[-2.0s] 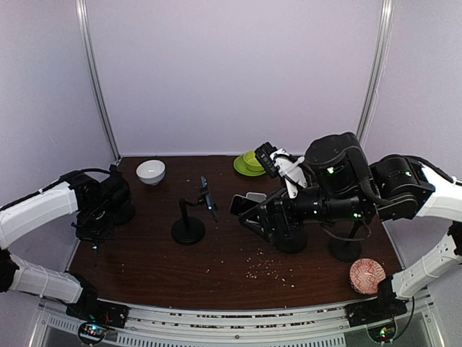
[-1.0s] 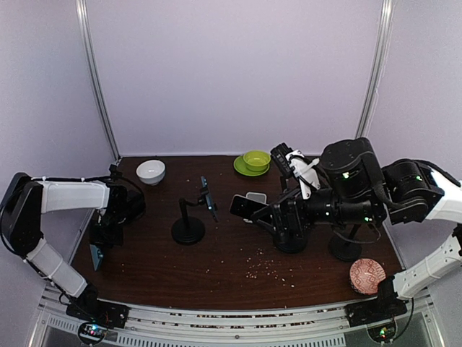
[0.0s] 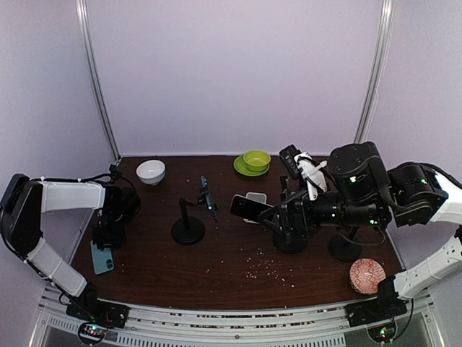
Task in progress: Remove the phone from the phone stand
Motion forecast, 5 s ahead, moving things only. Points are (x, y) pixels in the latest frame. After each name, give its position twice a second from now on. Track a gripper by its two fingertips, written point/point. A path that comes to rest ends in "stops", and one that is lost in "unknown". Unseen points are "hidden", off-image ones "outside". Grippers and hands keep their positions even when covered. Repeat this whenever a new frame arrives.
robot's left gripper: (102, 249)/(110, 249) (100, 247)/(119, 243) (99, 221)/(118, 216) (114, 207)/(129, 210) (110, 207)/(128, 213) (94, 211)/(117, 214) (94, 211)/(119, 216) (87, 209)/(114, 210) (92, 209)/(118, 213) stops
robot's right gripper: (260, 218)/(286, 202) (262, 218)/(288, 203) (262, 218)/(287, 203) (261, 219)/(287, 203) (264, 218)/(289, 204) (266, 195)/(290, 174) (266, 171)/(282, 146) (265, 148)/(289, 135) (279, 159)/(304, 154) (279, 176)/(298, 172) (281, 179)/(294, 176)

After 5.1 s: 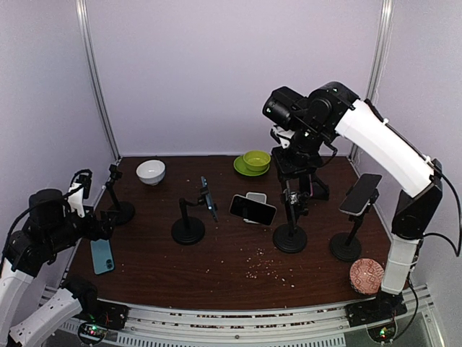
black phone: (290, 201) (291, 203) (292, 208) (296, 221) (293, 234) (279, 242) (261, 254) (250, 255) (248, 251) (246, 243) (244, 244)
black round-base phone stand: (291, 223) (291, 223) (288, 229) (279, 247) (274, 256) (262, 263) (247, 272) (236, 273) (232, 270) (229, 262) (228, 267)
robot's left gripper: (94, 209)/(119, 214) (93, 209)/(118, 214) (92, 209)/(117, 213) (93, 209)/(118, 214) (109, 194)/(128, 209) (126, 183)/(133, 213) (163, 200)/(163, 235) (204, 212)/(203, 241) (224, 221)/(223, 238) (234, 223)/(233, 230) (233, 228)/(233, 231)
robot's right gripper: (281, 179)/(293, 177) (282, 182)/(288, 180) (284, 183)/(286, 182) (297, 194)/(299, 194) (293, 209)/(295, 208) (276, 221)/(277, 218) (253, 236)/(254, 233) (243, 237)/(244, 234) (241, 231)/(242, 228) (240, 222)/(241, 219) (240, 220)/(242, 217)

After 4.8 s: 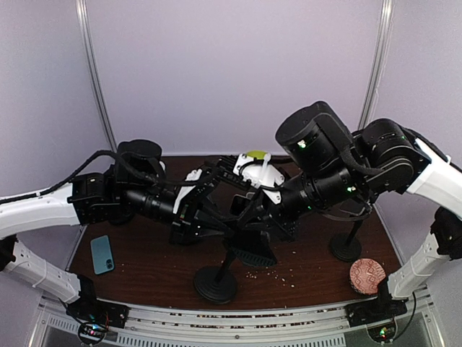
black phone: (248, 244) (236, 246) (232, 239) (240, 233) (244, 231) (247, 229) (249, 230) (254, 234) (256, 236) (258, 237) (260, 236)
black round-base phone stand: (231, 266) (222, 270) (215, 261) (223, 252) (227, 249) (230, 247) (232, 248) (236, 251) (242, 253) (249, 255) (254, 254)
robot's left gripper: (233, 228)/(233, 231) (225, 236)/(225, 238) (220, 230)/(220, 232) (230, 226)/(230, 228) (233, 224)/(233, 227) (234, 221)/(234, 224) (236, 225)/(235, 227) (241, 226)/(241, 229) (243, 226)/(243, 229) (244, 229)/(244, 231) (249, 226)/(249, 229)
robot's right gripper: (240, 221)/(241, 218) (258, 187)/(274, 166) (298, 167)/(318, 170) (298, 215)/(316, 227) (286, 228)/(303, 242) (276, 221)/(293, 237) (259, 221)/(277, 236) (248, 222)/(262, 235) (249, 227)/(257, 235) (251, 229)/(259, 237) (257, 227)/(265, 234)

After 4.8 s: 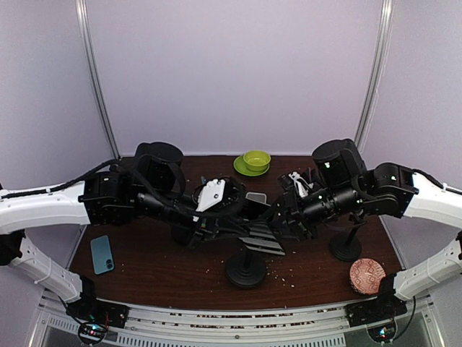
black phone: (260, 237) (261, 235) (262, 234) (261, 235) (262, 235) (265, 235) (268, 234) (274, 232) (278, 232) (274, 231) (267, 228)
black round-base phone stand: (253, 254) (255, 253) (258, 251) (258, 253) (259, 253) (263, 252) (269, 254) (277, 255) (283, 254) (281, 252) (283, 250)
robot's left gripper: (248, 228)/(248, 230) (251, 227)/(251, 229) (248, 225)/(248, 228) (243, 225)/(243, 228) (246, 222)/(246, 225) (247, 222)/(247, 225) (245, 216)/(245, 218) (257, 220)/(257, 222) (263, 221)/(263, 223) (254, 220)/(254, 222) (253, 219)/(253, 221)
robot's right gripper: (256, 229)/(263, 235) (260, 228)/(268, 234) (259, 228)/(267, 234) (259, 232)/(266, 238) (261, 230)/(269, 236) (264, 229)/(271, 235) (266, 225)/(275, 232) (276, 230)/(284, 236) stops

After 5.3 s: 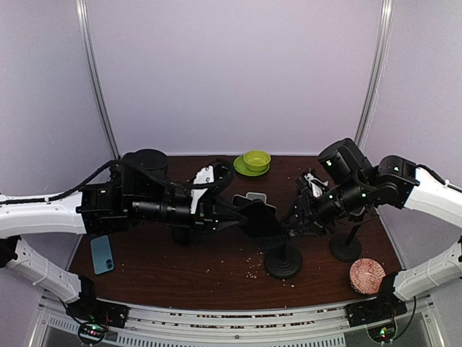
black phone: (263, 225) (213, 161) (175, 154) (145, 186) (123, 216) (135, 235) (139, 238) (139, 244) (141, 249) stops
black round-base phone stand: (284, 249) (283, 255) (282, 258) (283, 259) (284, 261) (293, 264) (296, 267) (292, 267) (288, 264) (287, 248) (283, 194)
robot's left gripper: (245, 213)/(245, 215) (199, 145)/(200, 147) (136, 133)/(138, 135) (102, 172)/(104, 172) (113, 214)/(114, 214) (126, 233)/(127, 232) (128, 237)/(129, 236) (123, 247)/(126, 241) (114, 257)/(123, 245) (94, 251)/(112, 231) (82, 213)/(110, 205)
robot's right gripper: (279, 229)/(287, 234) (280, 240)/(288, 244) (279, 240)/(288, 244) (280, 242)/(289, 246) (282, 243)/(290, 247) (296, 246)/(304, 250) (299, 247)/(307, 251) (292, 247)/(300, 251) (286, 244)/(295, 249) (290, 228)/(298, 232) (295, 154)/(302, 164)

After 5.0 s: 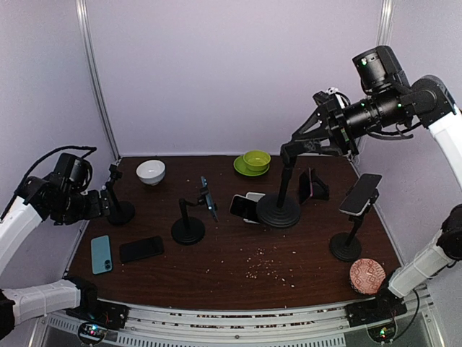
black round-base phone stand: (282, 190) (284, 160) (275, 151) (267, 167) (260, 173) (256, 173) stops
robot's right gripper: (295, 139)/(301, 148) (295, 113)/(301, 123) (281, 107)/(286, 116) (270, 136)/(275, 144) (263, 139)/(267, 146) (262, 138)/(270, 151) (273, 121)/(284, 132) (291, 144)/(302, 139) (287, 199)/(294, 182) (277, 216)/(282, 199) (267, 218)/(272, 202)

